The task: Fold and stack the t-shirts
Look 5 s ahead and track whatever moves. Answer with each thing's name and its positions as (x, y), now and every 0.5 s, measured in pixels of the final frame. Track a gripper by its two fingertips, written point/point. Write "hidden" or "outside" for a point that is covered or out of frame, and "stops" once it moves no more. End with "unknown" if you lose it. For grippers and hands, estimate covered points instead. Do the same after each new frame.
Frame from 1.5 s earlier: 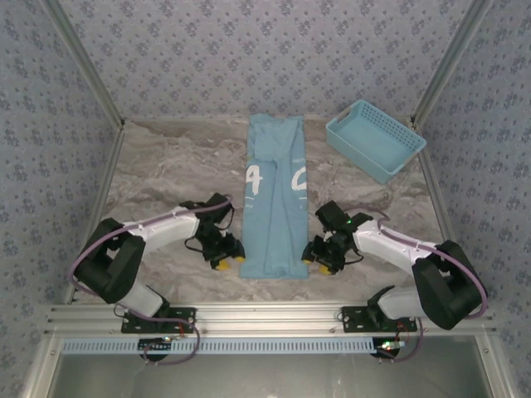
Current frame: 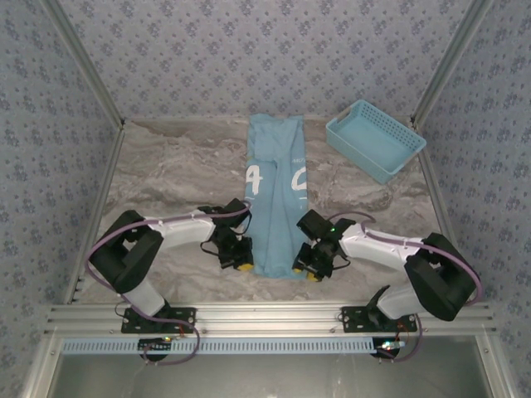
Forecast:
light blue printed t-shirt: (275, 197) (275, 198) (275, 199) (275, 197) (275, 190) (275, 183) (275, 179) stops
robot's left gripper: (250, 268)/(250, 268) (249, 269)/(249, 269) (249, 265)/(249, 265) (248, 281)/(248, 281) (251, 242)/(251, 242) (249, 191)/(249, 191) (237, 191)/(246, 184) (238, 233)/(250, 225) (245, 231)/(247, 230) (249, 224)/(249, 224) (246, 226)/(246, 226)
robot's right gripper: (297, 271)/(308, 277) (301, 274)/(308, 278) (297, 260)/(297, 260) (300, 275)/(300, 276) (298, 242)/(298, 243) (295, 192)/(296, 192) (296, 175)/(310, 183) (302, 218)/(316, 226) (298, 223)/(306, 230) (302, 224)/(311, 231) (299, 229)/(306, 233)

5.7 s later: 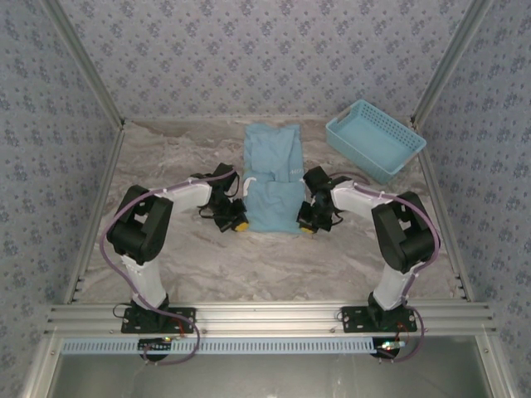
light blue printed t-shirt: (275, 179) (275, 187) (272, 200) (269, 214) (267, 210) (267, 195) (266, 192) (268, 191) (268, 185) (258, 180) (243, 177)
robot's left gripper: (245, 227)/(245, 227) (244, 239)/(244, 239) (243, 264)/(243, 264) (238, 229)/(238, 229) (239, 182)/(239, 182) (242, 169)/(245, 166) (231, 184)/(240, 173) (258, 218)/(262, 206) (265, 214)/(266, 207) (225, 198)/(225, 190) (234, 207)/(237, 188)
robot's right gripper: (304, 229)/(305, 229) (305, 236)/(306, 236) (310, 263)/(311, 263) (303, 231)/(303, 232) (298, 184)/(298, 184) (296, 169)/(301, 173) (304, 170)/(315, 178) (300, 196)/(309, 206) (310, 198)/(318, 208) (315, 201)/(323, 212) (316, 204)/(325, 215)

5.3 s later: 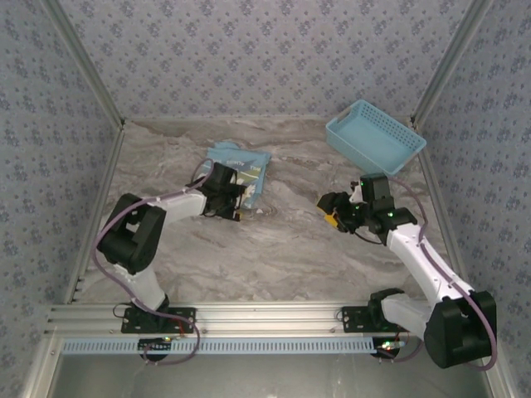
light blue printed t-shirt: (234, 175) (230, 167) (200, 154) (171, 153) (170, 148) (170, 143) stops
robot's left gripper: (241, 213)/(244, 195) (245, 194)/(245, 190) (198, 179)/(197, 176) (176, 178)/(176, 174) (192, 165)/(191, 159) (181, 162)/(181, 146) (147, 160)/(164, 134) (125, 203)/(155, 188) (137, 206)/(166, 198) (145, 200)/(172, 194) (144, 194)/(172, 188)
robot's right gripper: (317, 206)/(325, 217) (318, 208)/(327, 219) (319, 208)/(327, 219) (319, 207)/(327, 219) (317, 208)/(326, 219) (317, 206)/(325, 217) (335, 171)/(352, 189) (361, 181)/(388, 197) (356, 197)/(385, 203) (359, 196)/(387, 200) (358, 187)/(386, 191)

